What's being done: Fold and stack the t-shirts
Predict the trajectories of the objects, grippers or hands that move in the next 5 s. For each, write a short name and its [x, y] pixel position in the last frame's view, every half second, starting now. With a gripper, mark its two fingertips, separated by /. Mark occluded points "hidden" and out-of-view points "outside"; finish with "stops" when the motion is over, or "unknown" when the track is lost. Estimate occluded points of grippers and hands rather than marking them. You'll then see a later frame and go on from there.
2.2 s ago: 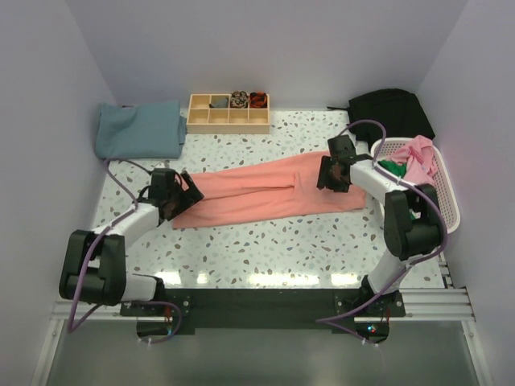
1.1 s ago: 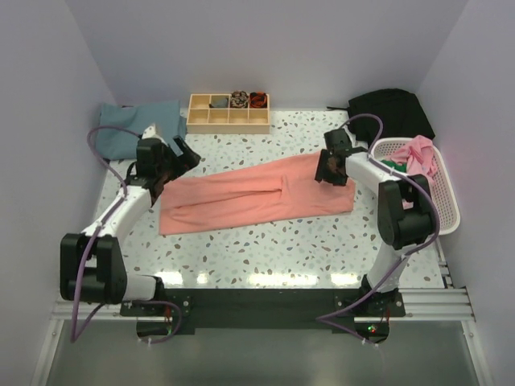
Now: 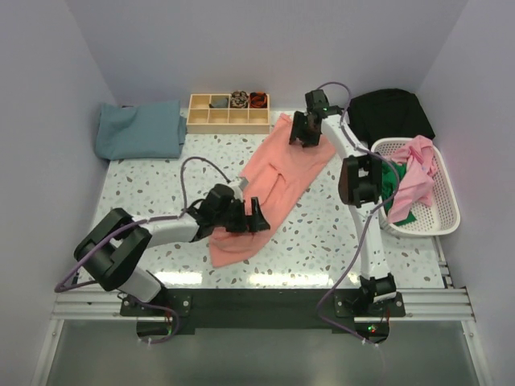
salmon pink t-shirt: [270, 188] [278, 210] [282, 220] [282, 220] [283, 219] [286, 213] [292, 202] stops
robot's left gripper: [249, 229]/[269, 229] [267, 259]/[287, 264] [257, 173]/[279, 176] [295, 165]/[310, 167] [305, 159]/[319, 161] [309, 152]/[324, 154] [299, 140]/[314, 141] [297, 123]/[314, 125] [238, 200]/[261, 202] [229, 245]/[250, 246] [244, 265]/[262, 268]
robot's right gripper: [290, 144]/[303, 147] [284, 153]/[297, 154] [310, 146]/[327, 148] [322, 186]/[340, 189] [298, 221]/[314, 222] [283, 240]/[299, 241] [293, 226]/[310, 227] [302, 199]/[324, 200] [321, 228]/[344, 233] [315, 261]/[335, 268] [308, 266]/[323, 272]

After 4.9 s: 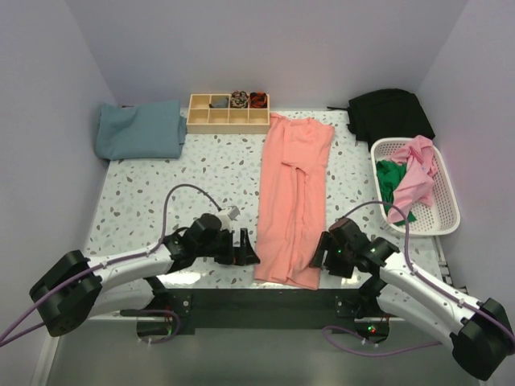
salmon pink t-shirt: [293, 202] [293, 202] [293, 202] [295, 202] [296, 198] [297, 190] [297, 183] [297, 177] stops
robot's left gripper: [240, 258]/[259, 260] [250, 273]/[262, 275] [262, 277]/[263, 277] [257, 276]/[258, 276] [257, 276]/[267, 278] [264, 284]/[264, 284] [282, 255]/[282, 255] [279, 212]/[280, 212] [279, 197]/[279, 197] [257, 178]/[277, 176] [267, 192]/[283, 193]
robot's right gripper: [310, 266]/[329, 273] [311, 270]/[319, 273] [316, 274]/[316, 274] [326, 276]/[328, 276] [317, 275]/[330, 280] [316, 278]/[316, 278] [318, 242]/[318, 242] [322, 217]/[322, 217] [318, 199]/[322, 199] [321, 172]/[333, 173] [309, 200]/[319, 201]

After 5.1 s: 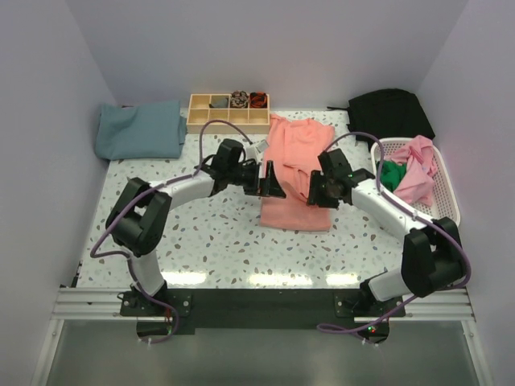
salmon pink t-shirt: [297, 175] [297, 175] [297, 175] [295, 176] [293, 177] [293, 177] [293, 177] [293, 180] [292, 191] [285, 202] [284, 192]
robot's left gripper: [270, 195]/[285, 195] [274, 199]/[288, 198] [270, 204]/[285, 203] [265, 207]/[280, 208] [249, 203]/[268, 205] [243, 214]/[261, 215] [253, 217]/[265, 217] [258, 223]/[260, 223] [259, 235]/[259, 235] [252, 255]/[252, 255] [259, 224]/[259, 224]
robot's right gripper: [308, 203]/[319, 205] [312, 204]/[323, 205] [312, 189]/[323, 189] [328, 181]/[340, 182] [319, 197]/[335, 200] [312, 224]/[328, 229] [311, 226]/[326, 232] [306, 225]/[314, 229] [314, 236]/[314, 236] [317, 250]/[317, 250] [317, 223]/[317, 223]

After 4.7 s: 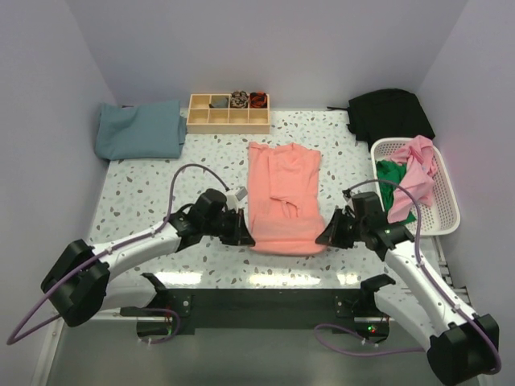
salmon pink t-shirt: [285, 199] [284, 184] [283, 177] [281, 167] [280, 163] [280, 163] [280, 163] [280, 160] stops
robot's left gripper: [254, 242]/[254, 242] [258, 200]/[258, 200] [263, 164]/[263, 164] [254, 151]/[254, 151] [234, 129]/[251, 124] [259, 156]/[274, 154] [263, 152]/[278, 150] [256, 140]/[272, 138] [253, 137]/[269, 136] [231, 134]/[251, 134] [239, 154]/[256, 152]
robot's right gripper: [318, 241]/[318, 241] [314, 206]/[314, 206] [309, 168]/[309, 168] [304, 150]/[306, 151] [311, 118]/[325, 123] [285, 154]/[299, 156] [285, 156]/[298, 158] [285, 134]/[299, 136] [290, 131]/[305, 133] [310, 131]/[326, 134] [307, 141]/[323, 145]

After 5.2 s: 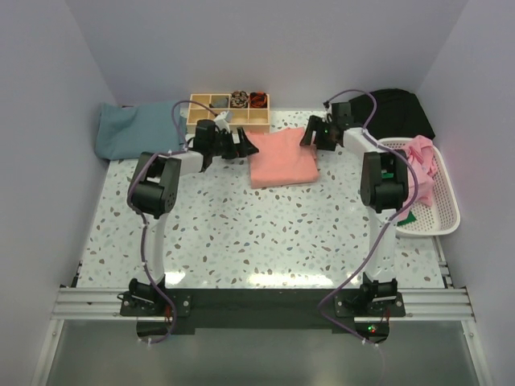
salmon pink t-shirt: [282, 158] [278, 161] [267, 171] [266, 174] [267, 176] [269, 177] [270, 178] [246, 150] [193, 117] [152, 115] [143, 127]
robot's left gripper: [242, 152]/[258, 151] [244, 152]/[259, 150] [241, 155]/[257, 154] [228, 152]/[247, 152] [233, 161]/[251, 162] [250, 175]/[262, 177] [261, 181]/[262, 181] [243, 138]/[243, 138] [190, 96]/[191, 96] [130, 101]/[153, 98] [102, 128]/[129, 121]
robot's right gripper: [301, 143]/[316, 147] [295, 149]/[298, 150] [288, 166]/[295, 171] [301, 163]/[313, 167] [298, 177]/[310, 181] [281, 176]/[292, 181] [277, 176]/[288, 180] [291, 173]/[307, 175] [292, 180]/[308, 181] [290, 185]/[305, 188] [290, 186]/[304, 188]

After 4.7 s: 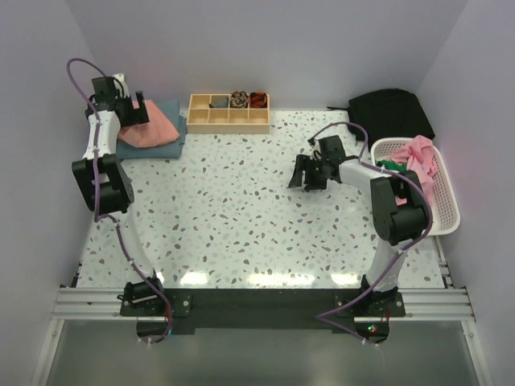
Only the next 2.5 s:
salmon pink t-shirt: [147, 126] [140, 127] [142, 130] [140, 134] [137, 132] [134, 131]
robot's left gripper: [123, 124]/[147, 119] [85, 113]/[114, 103] [130, 111]/[151, 104] [133, 126]/[154, 118] [186, 103]/[212, 106] [198, 156]/[225, 160]
robot's right gripper: [290, 186]/[304, 188] [289, 186]/[304, 188] [289, 185]/[304, 187] [294, 179]/[309, 181] [304, 168]/[329, 169] [328, 173]/[357, 176]

